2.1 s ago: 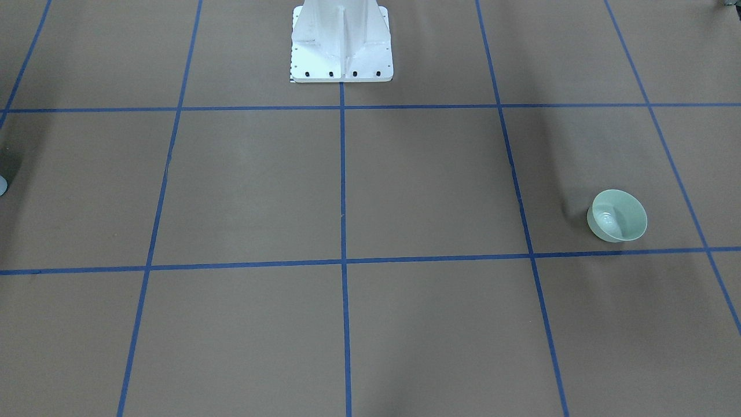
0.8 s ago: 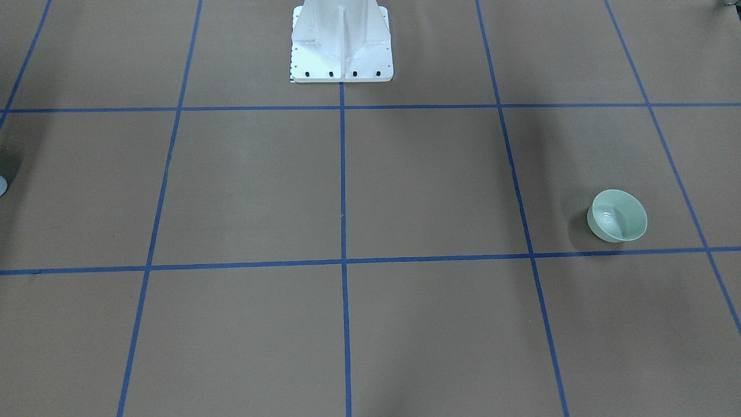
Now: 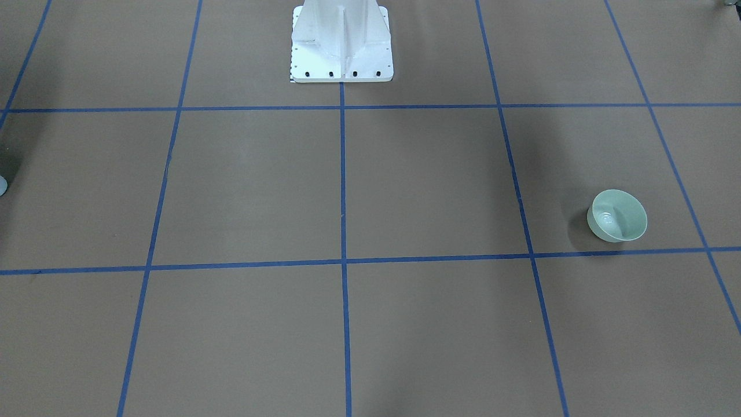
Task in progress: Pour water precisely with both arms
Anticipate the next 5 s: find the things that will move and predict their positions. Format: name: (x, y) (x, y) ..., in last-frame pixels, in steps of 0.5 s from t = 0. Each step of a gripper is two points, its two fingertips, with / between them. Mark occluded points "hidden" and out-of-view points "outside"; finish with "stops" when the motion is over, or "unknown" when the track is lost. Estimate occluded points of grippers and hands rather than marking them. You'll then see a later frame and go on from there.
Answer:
pale green bowl: (617, 215) (617, 215) (617, 215) (618, 216) (601, 215) (553, 210) (486, 208) (428, 204) (377, 199) (342, 196) (342, 196)
robot's left gripper: outside (736, 216)/(689, 204) (686, 221)/(646, 214) (661, 224)/(632, 219) (639, 223)/(638, 223) (608, 217)/(607, 216) (516, 213)/(515, 213) (417, 203)/(416, 203) (370, 195)/(369, 195) (372, 197)/(369, 197) (394, 196)/(358, 193)

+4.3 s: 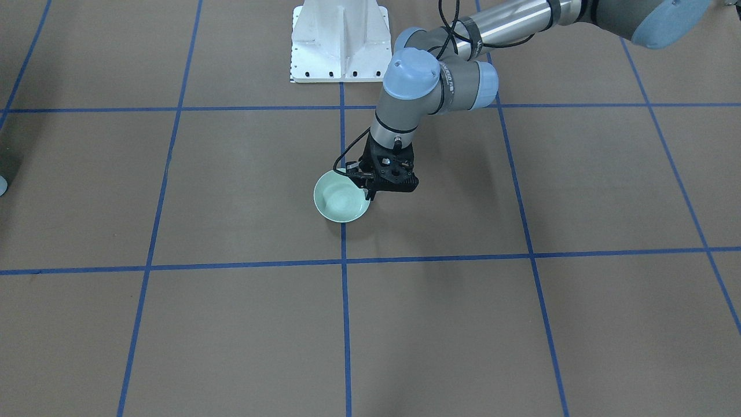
robot's left gripper: (370, 196)/(369, 196) (385, 198)/(357, 195) (443, 181)/(400, 174) (585, 179)/(536, 166) outside/(696, 167) outside stops

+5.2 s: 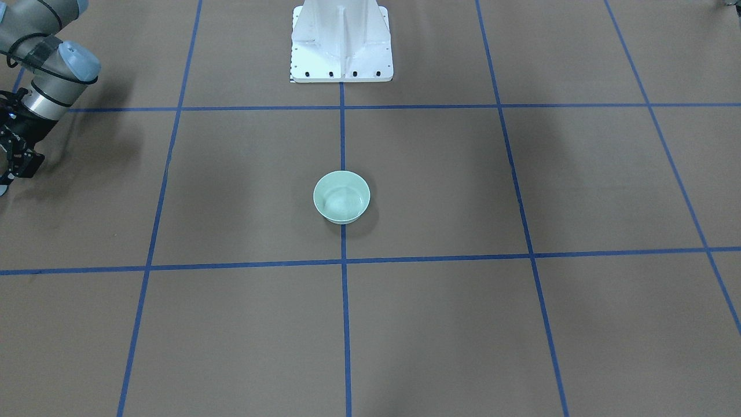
light blue cup: (1, 185) (1, 185) (1, 185) hidden hidden hidden hidden hidden hidden (125, 216) (197, 199)
robot's right gripper: (2, 182)/outside outside outside outside outside outside outside outside (46, 238)/(11, 226) (149, 231)/(109, 230) (220, 210)/(182, 220)

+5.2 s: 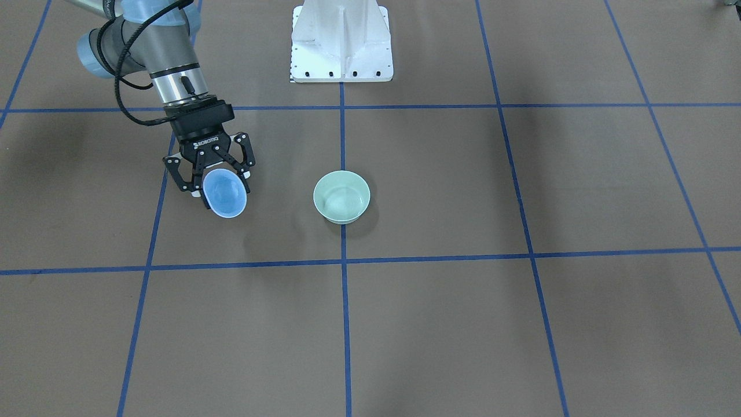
light blue cup: (223, 192) (263, 187) (301, 182) (306, 179) (310, 176) (313, 172) (314, 167) (315, 163) (318, 163) (325, 166) (314, 176)
robot's right gripper: (247, 199)/(212, 213) (292, 177)/(268, 198) (313, 183)/(293, 206) (316, 181)/(297, 203) (320, 177)/(302, 199) (324, 172)/(305, 194) (325, 166)/(307, 187) (325, 164)/(307, 184) (329, 163)/(311, 183) (339, 167)/(316, 188) (340, 181)/(310, 199)

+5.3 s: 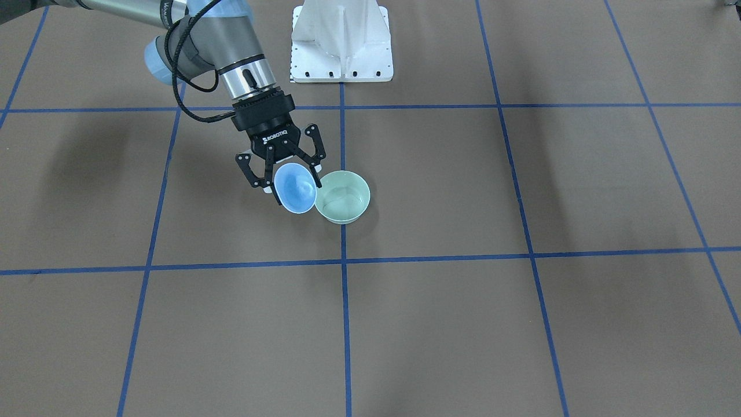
light blue cup: (294, 188) (220, 206) (158, 216) (98, 224) (86, 225) (78, 226) stops
robot's left gripper: outside outside outside outside outside outside outside outside outside outside/(728, 157) (683, 185)/(638, 179)
robot's right gripper: (317, 196)/(282, 211) (244, 219)/(206, 225) (154, 222)/(116, 224) (105, 235)/(68, 235) (95, 235)/(51, 234) (90, 236)/(39, 235) (63, 244)/(8, 243) (33, 260)/outside outside outside outside

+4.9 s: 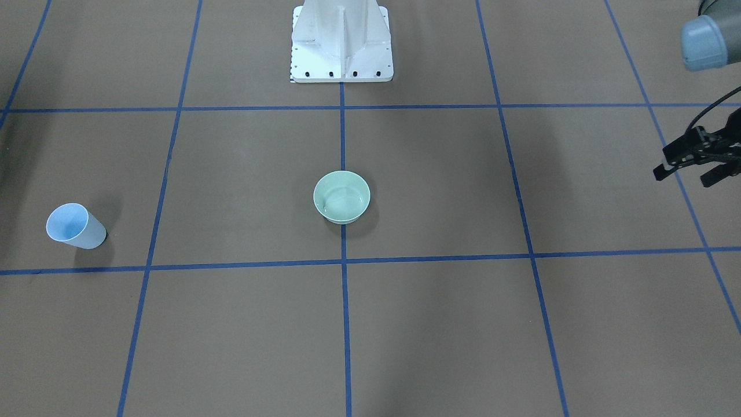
pale green bowl: (342, 197) (342, 197) (342, 197) (342, 197) (342, 197) (342, 197) (341, 196) (339, 196) (407, 189) (475, 182) (543, 180)
robot's left gripper: (702, 182)/(657, 176) (604, 195)/(558, 189) (524, 192)/(480, 187) (475, 185)/(433, 180) (421, 185)/(381, 178) (392, 186)/(353, 188) (384, 191)/(356, 194) (368, 192)/(367, 192) (388, 185)/(387, 185) (486, 184)/(486, 184) (577, 186)/(576, 185)

